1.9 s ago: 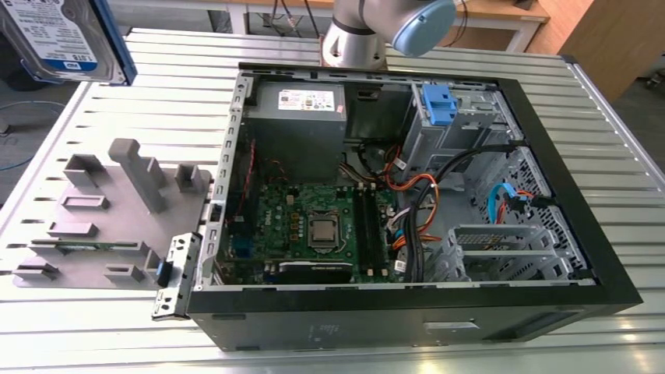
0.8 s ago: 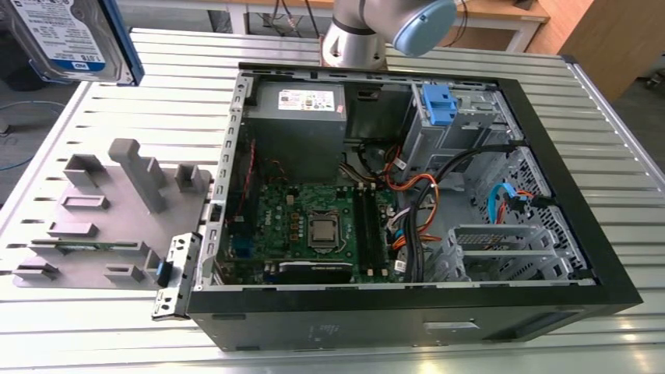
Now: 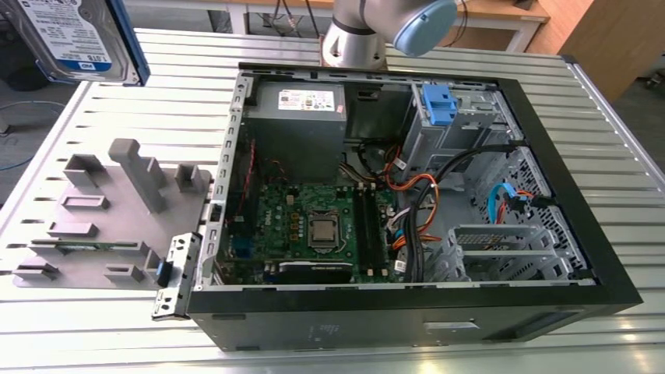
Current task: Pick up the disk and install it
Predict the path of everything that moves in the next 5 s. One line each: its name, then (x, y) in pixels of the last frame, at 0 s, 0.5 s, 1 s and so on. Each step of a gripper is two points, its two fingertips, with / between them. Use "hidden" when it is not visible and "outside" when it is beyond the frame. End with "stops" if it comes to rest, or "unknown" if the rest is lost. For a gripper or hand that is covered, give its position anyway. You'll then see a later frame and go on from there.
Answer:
hard drive in blue caddy: (68, 19) (69, 19) (73, 19) (81, 19) (89, 20) (93, 20) (96, 20) (99, 20) (103, 20) (106, 20) (109, 20)

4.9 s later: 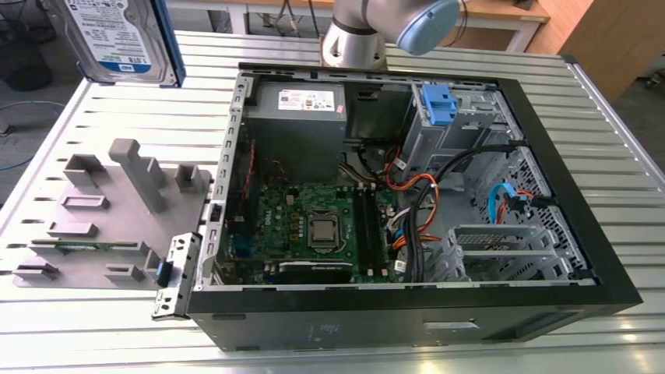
hard drive in blue caddy: (108, 20) (115, 20) (121, 20) (128, 21) (134, 21) (141, 21) (149, 21) (160, 22) (171, 22) (183, 22) (194, 22)

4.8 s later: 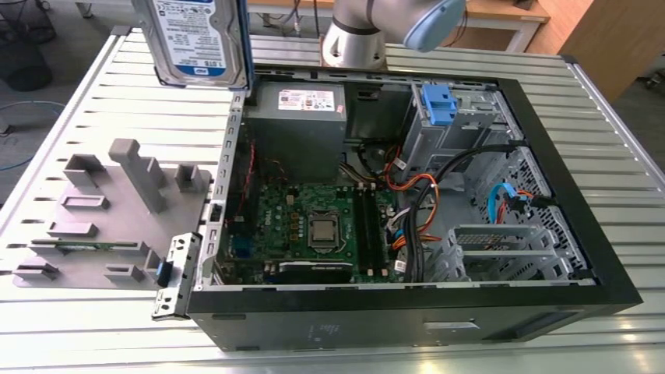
hard drive in blue caddy: (190, 22) (200, 22) (210, 23) (221, 23) (232, 23) (246, 23) (260, 23) (273, 23) (286, 24) (299, 24) (312, 24)

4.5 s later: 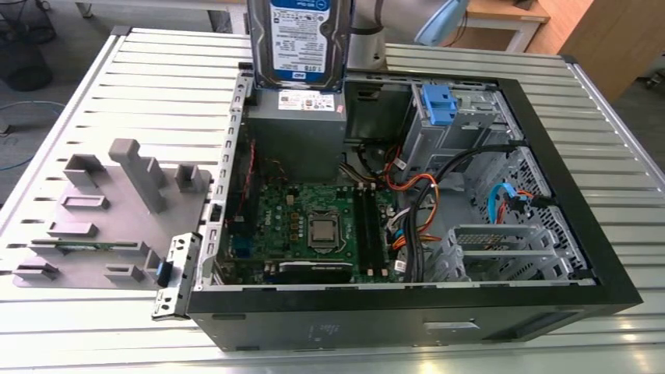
hard drive in blue caddy: (299, 24) (312, 24) (325, 24) (336, 24) (347, 25) (359, 25) (370, 25) (380, 25) (388, 26) (393, 26) (397, 26)

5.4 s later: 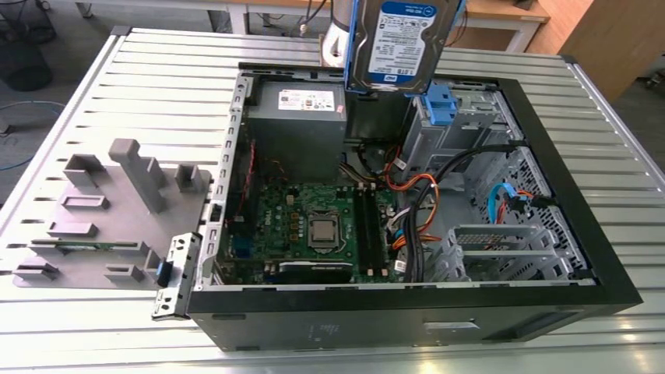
hard drive in blue caddy: (401, 26) (401, 27) (403, 29) (404, 33) (406, 37) (409, 43) (411, 50) (414, 58) (416, 65) (419, 73) (421, 81)
gripper: outside outside outside outside/(414, 2) outside/(416, 6) outside/(418, 12) (417, 5)/(421, 19) (420, 11)/(424, 26) (423, 18)/(427, 34) (426, 26)/(430, 42) (429, 33)/(433, 50)

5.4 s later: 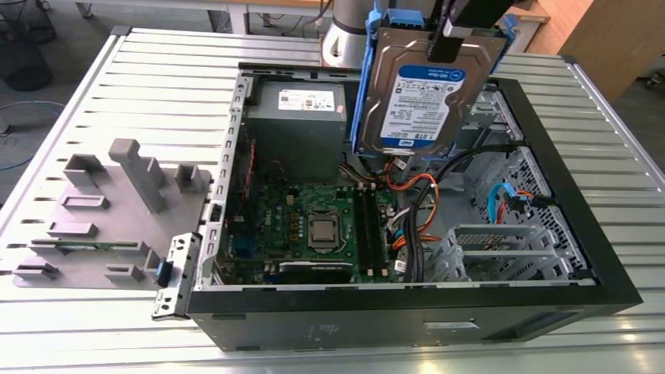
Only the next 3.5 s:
hard drive in blue caddy: (423, 87) (425, 96) (428, 105) (431, 113) (435, 124) (438, 134) (441, 143) (441, 144)
gripper: (432, 41)/(436, 58) (436, 50)/(440, 69) (439, 57)/(444, 77) (442, 65)/(447, 86) (445, 75)/(451, 97) (449, 85)/(456, 108) (453, 93)/(459, 118) (453, 95)/(460, 119)

